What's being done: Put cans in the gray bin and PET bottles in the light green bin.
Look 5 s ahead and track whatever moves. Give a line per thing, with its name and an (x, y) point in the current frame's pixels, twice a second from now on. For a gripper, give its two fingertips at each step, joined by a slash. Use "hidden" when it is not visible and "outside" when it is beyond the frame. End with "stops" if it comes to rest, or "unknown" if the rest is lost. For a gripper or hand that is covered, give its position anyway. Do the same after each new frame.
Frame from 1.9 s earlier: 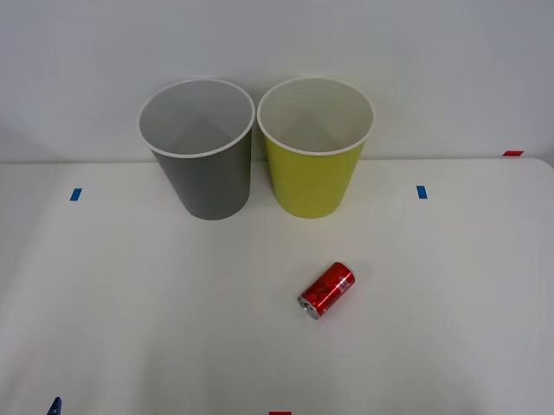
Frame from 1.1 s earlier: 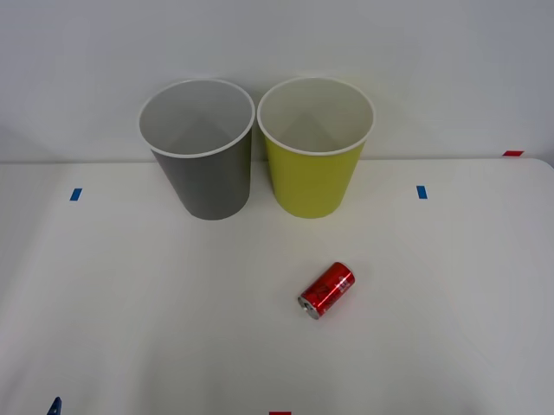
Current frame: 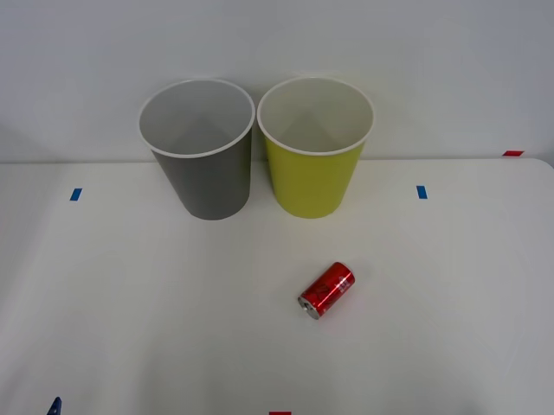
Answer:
robot's right gripper: outside outside outside outside outside (497, 378)/outside (527, 328)/outside (486, 299)/(552, 302) (490, 314)/(552, 323) (497, 307)/(549, 332) (479, 309)/(525, 345)

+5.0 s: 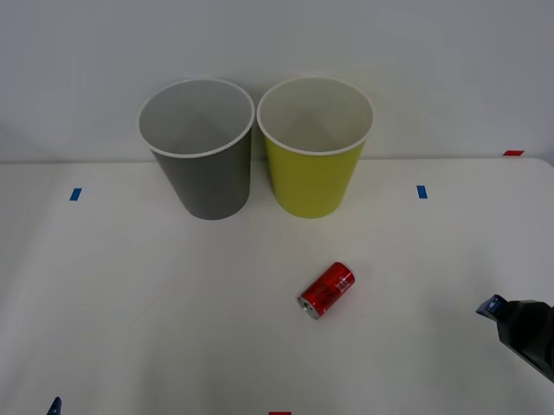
red soda can: (326, 290) (326, 290) (326, 290) (326, 290) (326, 290) (326, 290) (326, 290) (326, 290) (326, 290) (328, 289) (335, 274)
robot's right gripper: (479, 309)/(525, 345) (421, 281)/(463, 316) (388, 264)/(431, 295) (355, 263)/(398, 292) (329, 263)/(369, 289) (323, 266)/(361, 292) (316, 267)/(350, 295) (312, 271)/(345, 298) (318, 276)/(342, 294) (329, 283)/(330, 284) (335, 267)/(336, 268)

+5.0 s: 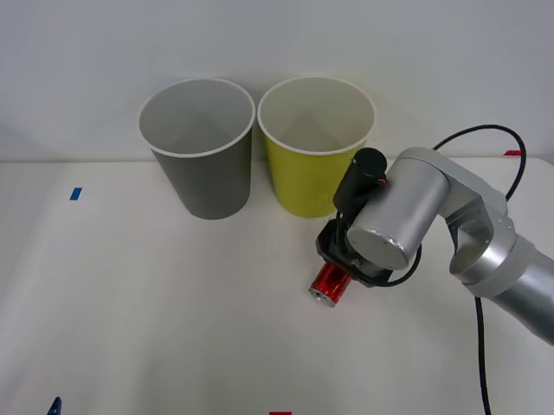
red soda can: (335, 274) (354, 244) (374, 214) (384, 182) (355, 145) (326, 108) (291, 80) (247, 63) (209, 48) (192, 49) (190, 47)
robot's right gripper: (335, 267)/(336, 268) (370, 238)/(372, 238) (384, 214)/(386, 215) (378, 163)/(380, 163) (374, 144)/(376, 143) (332, 97)/(334, 97) (273, 60)/(274, 59) (222, 44)/(224, 43) (184, 26)/(186, 26) (169, 28)/(171, 27) (168, 25)/(170, 25)

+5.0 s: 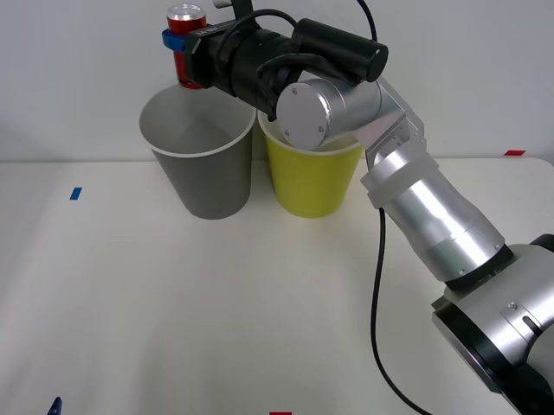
red soda can: (190, 47) (177, 47) (170, 48) hidden hidden hidden hidden hidden hidden hidden hidden
robot's right gripper: (168, 25)/(170, 25) (157, 26)/(159, 26) (122, 29)/(164, 16) (106, 24)/(170, 3) (107, 24)/(171, 5) (126, 25)/(192, 7) (205, 29)/(277, 12) (297, 70)/(370, 54) (393, 123)/(462, 117) (457, 142)/(533, 139) (454, 220)/(527, 214)

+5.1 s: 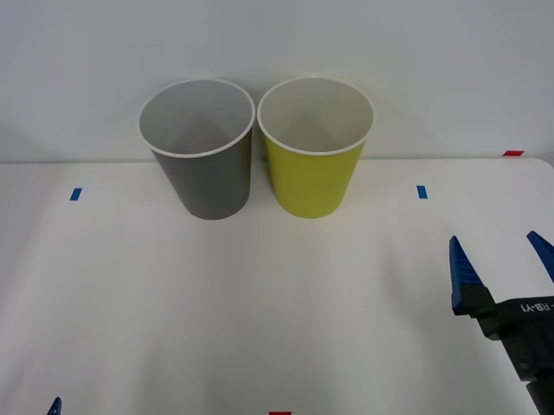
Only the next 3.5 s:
robot's right gripper: (457, 239)/(529, 234) (465, 279)/(538, 274) (466, 308)/(542, 306) (476, 339)/outside (465, 357)/(542, 358) (465, 372)/(541, 373) stops

